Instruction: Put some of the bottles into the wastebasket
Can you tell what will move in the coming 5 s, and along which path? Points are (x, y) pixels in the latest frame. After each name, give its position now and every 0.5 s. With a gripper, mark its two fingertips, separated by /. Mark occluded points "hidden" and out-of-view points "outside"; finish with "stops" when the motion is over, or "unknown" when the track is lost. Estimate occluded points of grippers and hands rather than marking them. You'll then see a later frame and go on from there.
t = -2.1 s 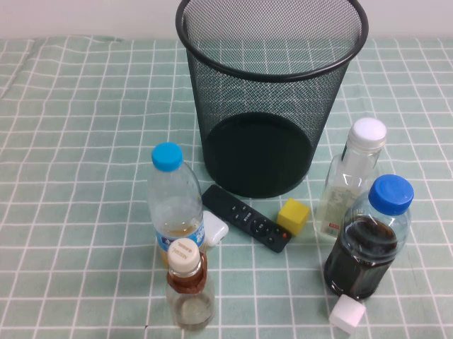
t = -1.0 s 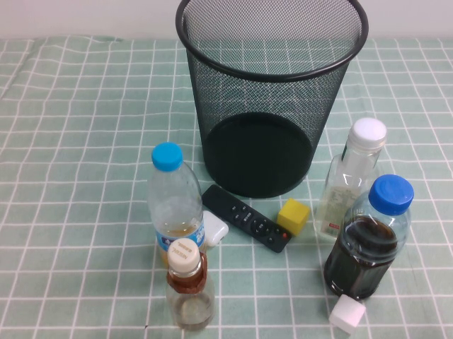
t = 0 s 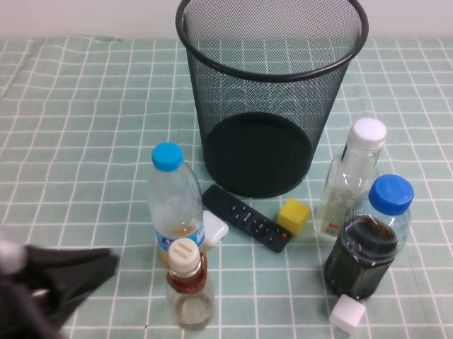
small bottle with cream cap and brown neck label: (190, 285) (190, 285) (190, 285) (205, 299) (241, 92) (265, 0) (260, 63) (255, 117) (257, 137) stops
robot's left gripper: (145, 311)/(145, 311) (205, 269)/(212, 276) (207, 271)/(244, 304) (237, 312)/(258, 333) (326, 58)/(364, 84) outside (317, 52)/(335, 61) (307, 76)/(336, 90) outside outside (62, 213)/(62, 213)
robot's right gripper: outside outside outside outside outside outside outside outside outside outside (427, 140)/(432, 137)

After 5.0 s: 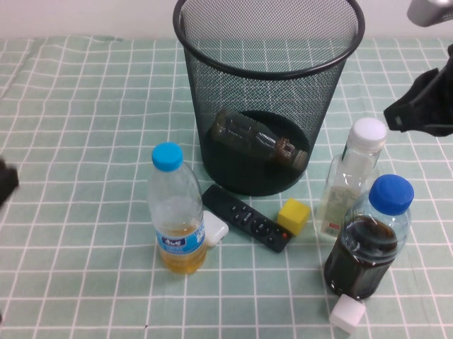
clear square bottle with white cap: (350, 179) (350, 179) (355, 179) (428, 107) hidden (280, 64) (290, 89) (297, 109) stops
robot's left gripper: (62, 213)/(62, 213) (69, 331)/(70, 332) outside stops
robot's right gripper: (427, 140)/(432, 137) (366, 158)/(404, 147) (368, 162)/(390, 155) outside outside (285, 38)/(307, 32) outside outside outside outside outside

